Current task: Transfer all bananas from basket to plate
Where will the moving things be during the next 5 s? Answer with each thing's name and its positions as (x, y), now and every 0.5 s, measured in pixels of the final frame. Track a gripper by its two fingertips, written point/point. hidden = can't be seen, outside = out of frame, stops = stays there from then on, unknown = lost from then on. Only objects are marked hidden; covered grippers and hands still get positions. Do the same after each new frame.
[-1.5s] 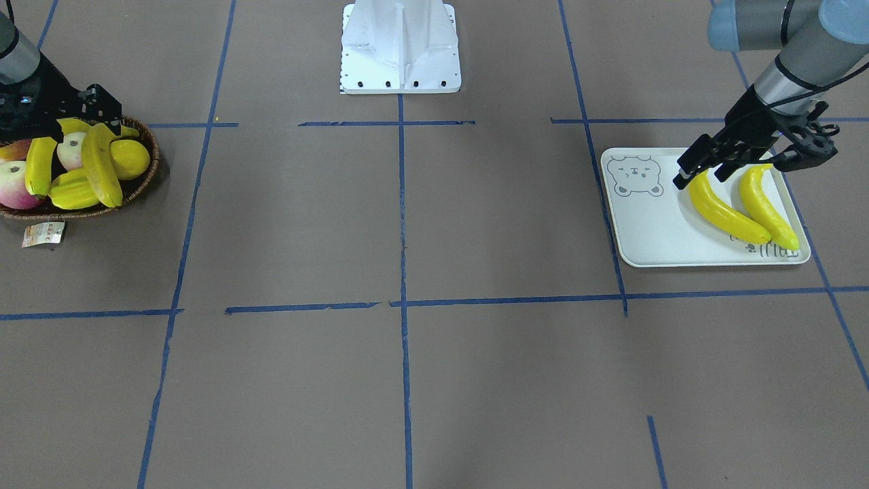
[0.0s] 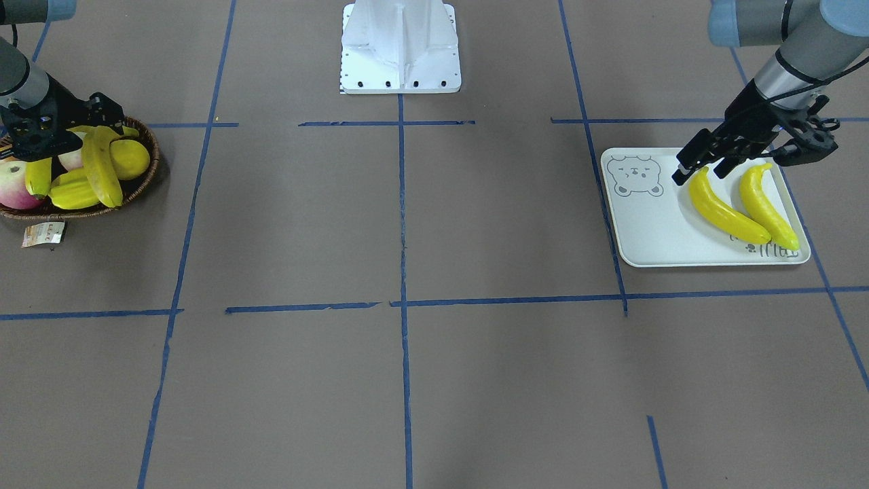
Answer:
slightly curved yellow banana: (100, 163) (101, 162) (102, 161) (93, 161) (81, 162) (172, 159) (281, 154) (323, 138) (365, 123) (394, 112) (397, 113)
robot's left gripper: (715, 176)/(676, 182) (716, 175)/(677, 181) (717, 175)/(679, 181) (717, 175)/(679, 181) (710, 176)/(672, 181) (656, 184)/(616, 184) (548, 165)/(511, 157) (450, 149)/(418, 136) (423, 136)/(390, 120) (406, 119)/(373, 103) (394, 114)/(379, 107)
robot's right gripper: (121, 130)/(73, 144) (119, 134)/(80, 145) (115, 133)/(92, 140) (106, 132)/(85, 138) (94, 130)/(73, 137) (180, 140)/(160, 148) (306, 121)/(286, 130) (381, 96)/(361, 106) (401, 82)/(381, 94) stops

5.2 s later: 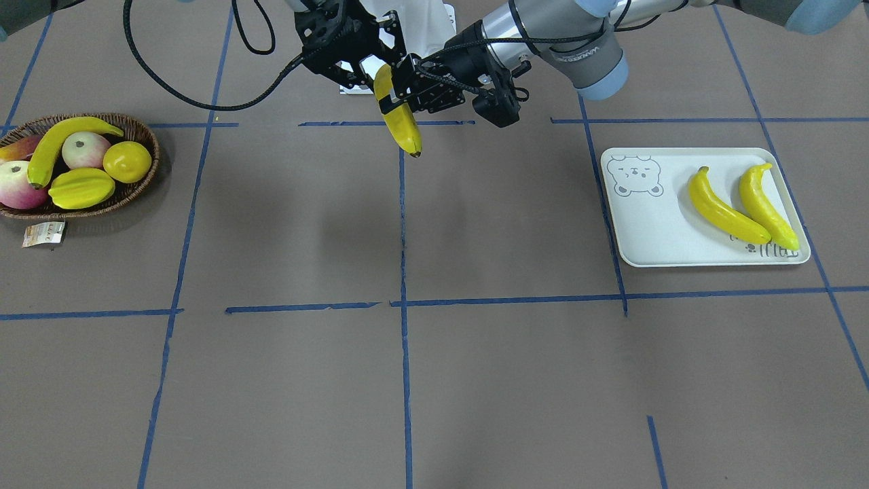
slightly curved yellow banana: (398, 114) (401, 119) (484, 143) (577, 170) (649, 188) (684, 191) (688, 197) (690, 202) stops
robot's left gripper: (394, 114)/(382, 108) (398, 119)/(385, 114) (450, 168)/(437, 168) (565, 186)/(551, 188) (657, 190)/(643, 194) (684, 195)/(670, 199) (693, 201)/(679, 206) (699, 204)/(683, 209) (721, 198)/(679, 212) (716, 189)/(673, 199) (700, 178)/(656, 186)
robot's right gripper: (403, 80)/(381, 93) (412, 64)/(367, 90) (410, 61)/(364, 87) (405, 64)/(359, 89) (388, 80)/(341, 102) (354, 106)/(308, 123) (353, 109)/(306, 125) (355, 108)/(308, 125) (339, 105)/(292, 121) (253, 116)/(205, 123) (170, 113)/(119, 116)

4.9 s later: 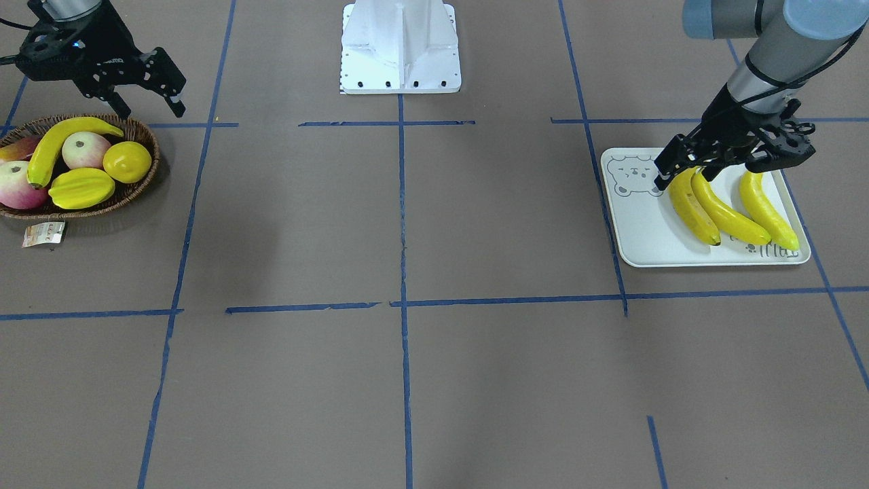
long curved yellow banana: (60, 141) (60, 141) (60, 141) (60, 141) (60, 141) (60, 141) (56, 138) (46, 129) (37, 119) (89, 145) (153, 168)
robot's left gripper: (703, 179)/(659, 186) (685, 179)/(642, 187) (663, 176)/(621, 185) (659, 175)/(617, 184) (658, 175)/(616, 184) (658, 175)/(617, 184) (659, 175)/(617, 184) (661, 173)/(619, 181) (659, 171)/(617, 179) (621, 167)/(577, 169) (541, 150)/(496, 135)
robot's right gripper: (180, 114)/(130, 117) (118, 118)/(73, 124) (81, 130)/(38, 130) (68, 133)/(24, 132) (68, 150)/(24, 149) (65, 157)/(21, 154) (58, 160)/(34, 158) (40, 156)/(22, 154) (29, 137)/(13, 138) (74, 171)/(57, 172) (154, 196)/(136, 194)

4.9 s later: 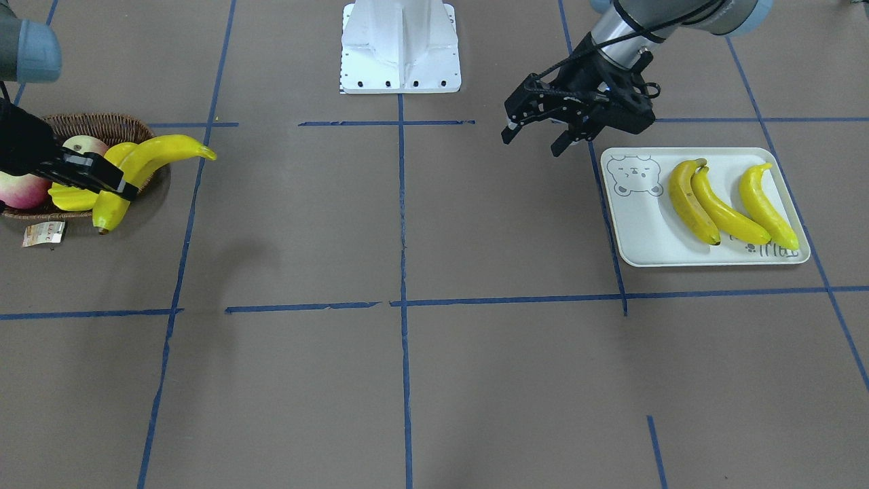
long curved yellow banana: (140, 170) (214, 161) (288, 153) (332, 147) (342, 144) (343, 138) (343, 132) (345, 128) (346, 125) stops
robot's left gripper: (554, 154)/(509, 143) (491, 138)/(446, 112) (445, 136)/(404, 101) (415, 134)/(375, 95) (391, 125)/(352, 85) (389, 133)/(351, 94) (385, 135)/(347, 96) (380, 131)/(343, 91) (373, 124)/(336, 84) (368, 122)/(334, 85) (354, 113)/(335, 93)
robot's right gripper: (136, 195)/(117, 194) (251, 193)/(232, 189) (306, 180)/(286, 176) (336, 167)/(315, 163) (338, 166)/(317, 162) (333, 159)/(312, 153) (337, 152)/(316, 146) (345, 148)/(324, 142) stops

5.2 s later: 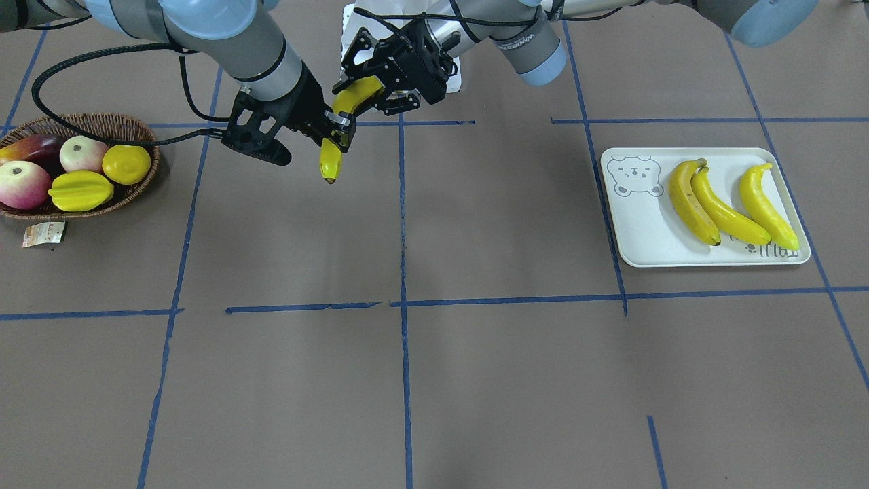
long curved yellow banana: (344, 120) (353, 128) (363, 136) (420, 146) (530, 160) (607, 178) (667, 195) (662, 197) (657, 199) (653, 199) (650, 200)
robot's left gripper: (353, 111)/(335, 91) (354, 109)/(337, 92) (358, 113)/(343, 97) (409, 125)/(394, 109) (525, 141)/(509, 128) (642, 163)/(623, 158) (657, 175)/(638, 176) (651, 182)/(633, 184) (656, 189)/(637, 191) (667, 174)/(624, 178) (731, 145)/(678, 149)
robot's right gripper: (345, 148)/(324, 142) (352, 149)/(307, 136) (335, 146)/(287, 134) (273, 151)/(224, 141) (220, 155)/(170, 147) (160, 166)/(106, 160) (143, 169)/(88, 163) (141, 171)/(86, 164) (141, 171)/(86, 165) (137, 172)/(81, 166) (75, 175)/(9, 174)

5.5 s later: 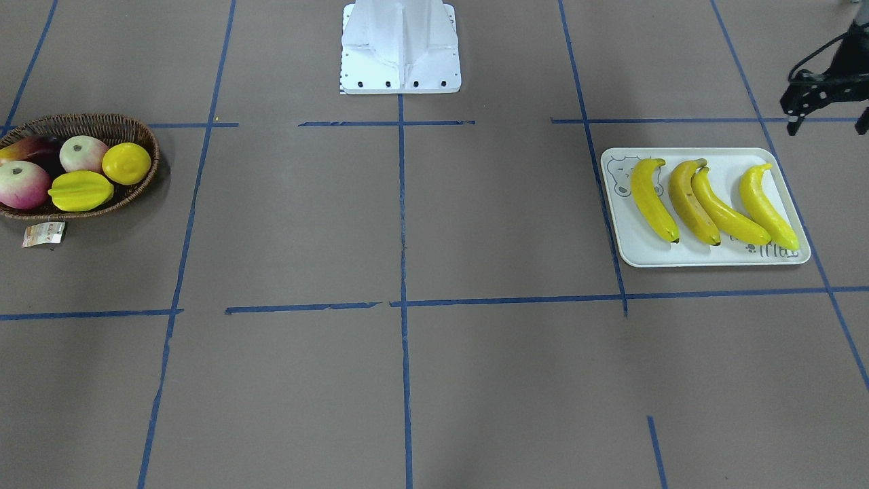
robot's left gripper: (854, 133)/(791, 133) outside outside outside stops

